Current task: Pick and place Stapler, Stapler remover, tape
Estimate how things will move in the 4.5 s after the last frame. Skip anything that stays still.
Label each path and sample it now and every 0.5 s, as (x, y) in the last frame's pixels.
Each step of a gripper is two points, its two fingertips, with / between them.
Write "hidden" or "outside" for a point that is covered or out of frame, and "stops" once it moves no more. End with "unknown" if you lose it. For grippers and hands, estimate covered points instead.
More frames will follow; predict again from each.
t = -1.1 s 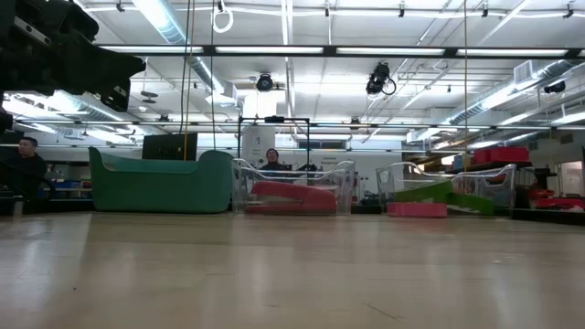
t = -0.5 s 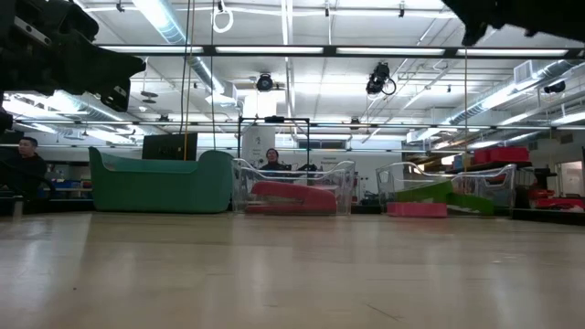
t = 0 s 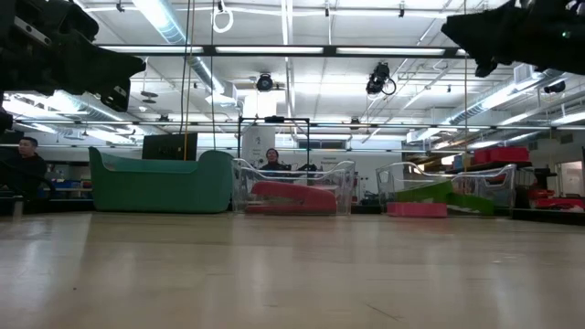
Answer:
robot's right gripper: (443, 21)/(440, 27) (441, 58)/(437, 63) (450, 86)/(445, 91) (460, 96)/(454, 100) (468, 78)/(461, 84) stops

